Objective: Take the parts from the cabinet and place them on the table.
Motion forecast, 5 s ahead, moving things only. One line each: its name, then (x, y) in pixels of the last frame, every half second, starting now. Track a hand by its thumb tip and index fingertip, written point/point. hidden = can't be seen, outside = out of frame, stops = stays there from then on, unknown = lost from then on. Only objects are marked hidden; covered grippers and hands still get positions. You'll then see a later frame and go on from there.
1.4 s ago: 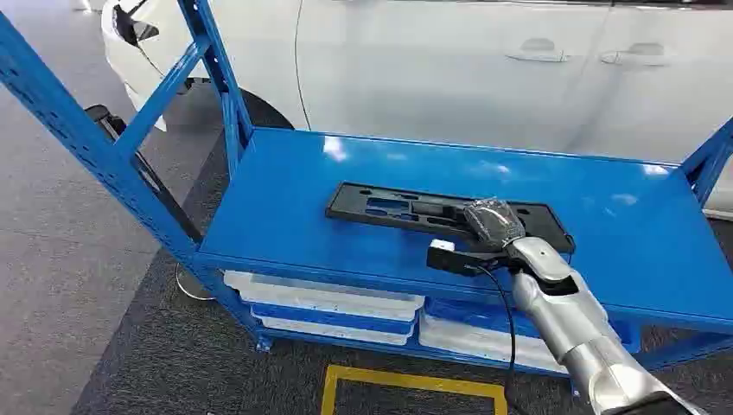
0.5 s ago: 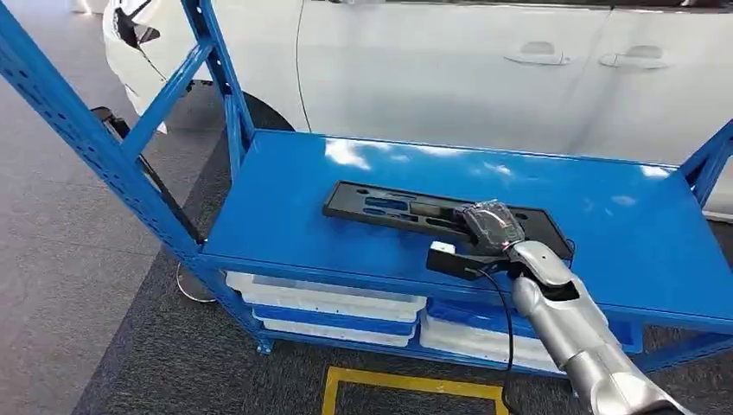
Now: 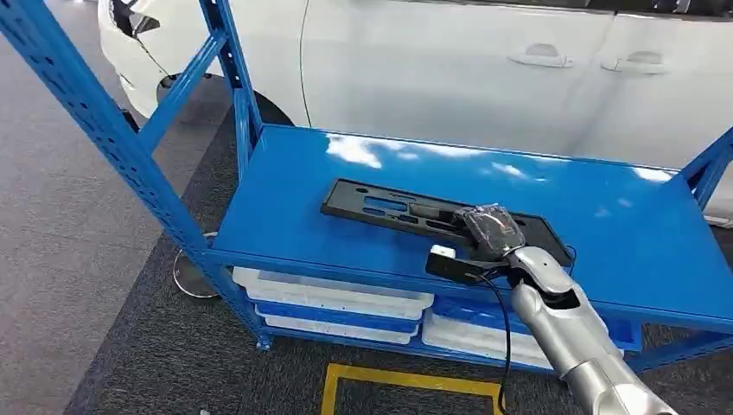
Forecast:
black plastic license plate holder: (444, 222) (438, 218) (432, 213) (426, 209) (400, 174) (376, 140) (363, 109) (373, 93) (383, 77) stops
right robot hand: (449, 235)/(441, 217) (445, 231)/(441, 214) (441, 227)/(442, 211) (436, 224)/(442, 207) (424, 204)/(430, 186) (413, 186)/(419, 165) (404, 166)/(411, 144) (408, 154)/(415, 133) (413, 141)/(421, 119) (412, 143)/(420, 121) (408, 144)/(416, 122)

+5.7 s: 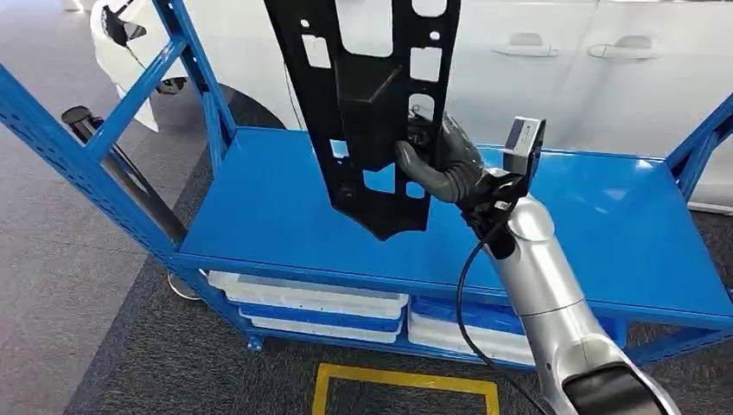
right robot hand: (401, 144)/(410, 122) (399, 146)/(409, 123) (400, 146)/(409, 123) (400, 145)/(409, 122) (401, 145)/(410, 121) (402, 145)/(411, 122) (404, 150)/(413, 127) (405, 148)/(414, 126) (410, 138)/(419, 118) stops

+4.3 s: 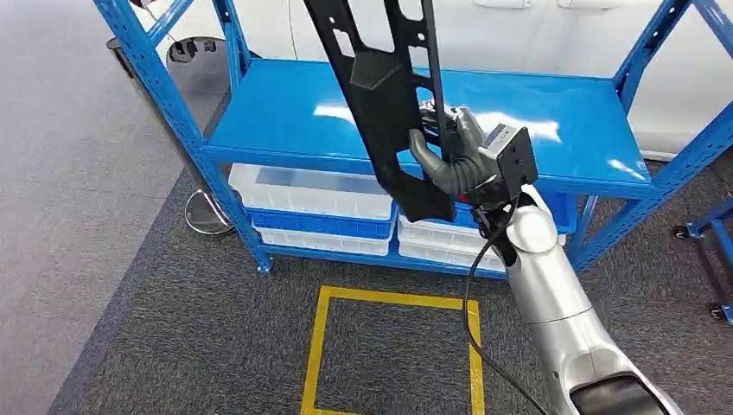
black plastic license plate holder: (379, 78) (380, 78) (380, 79) (380, 80) (379, 87) (377, 91) (375, 94) (374, 97) (374, 100) (378, 104) (381, 105)
right robot hand: (413, 132)/(421, 114) (412, 134)/(420, 116) (411, 137)/(419, 118) (410, 139)/(418, 120) (410, 143)/(418, 124) (409, 146)/(417, 127) (408, 149)/(416, 129) (407, 152)/(415, 132) (407, 155)/(415, 136) (411, 158)/(418, 138) (414, 157)/(421, 138)

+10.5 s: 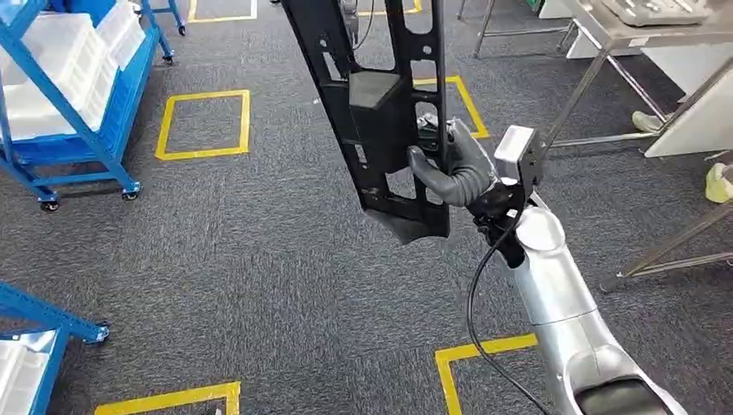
black plastic license plate holder: (378, 96) (385, 95) (381, 100) (386, 103) (385, 105) (390, 105) (389, 107) stops

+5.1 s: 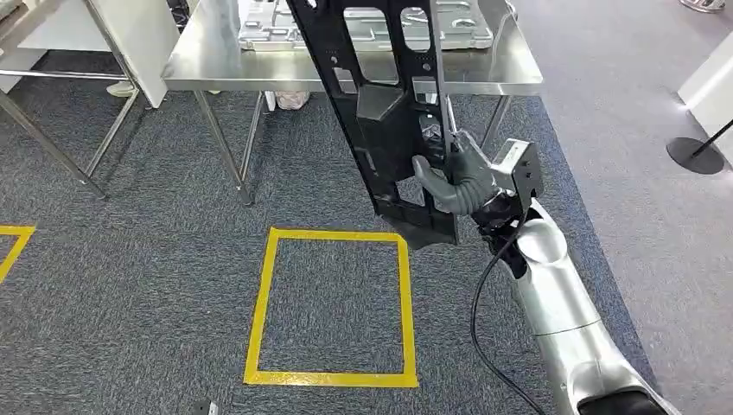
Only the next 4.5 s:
black plastic license plate holder: (386, 110) (385, 109) (384, 110) (387, 111) (381, 112) (379, 113) (374, 123) (361, 143) (343, 153) (324, 162)
right robot hand: (417, 158)/(425, 136) (416, 157)/(424, 135) (413, 157)/(421, 135) (417, 157)/(425, 135) (411, 156)/(420, 134) (411, 151)/(420, 130) (406, 152)/(410, 131) (394, 164)/(390, 143) (375, 170)/(364, 148) (356, 175)/(339, 154)

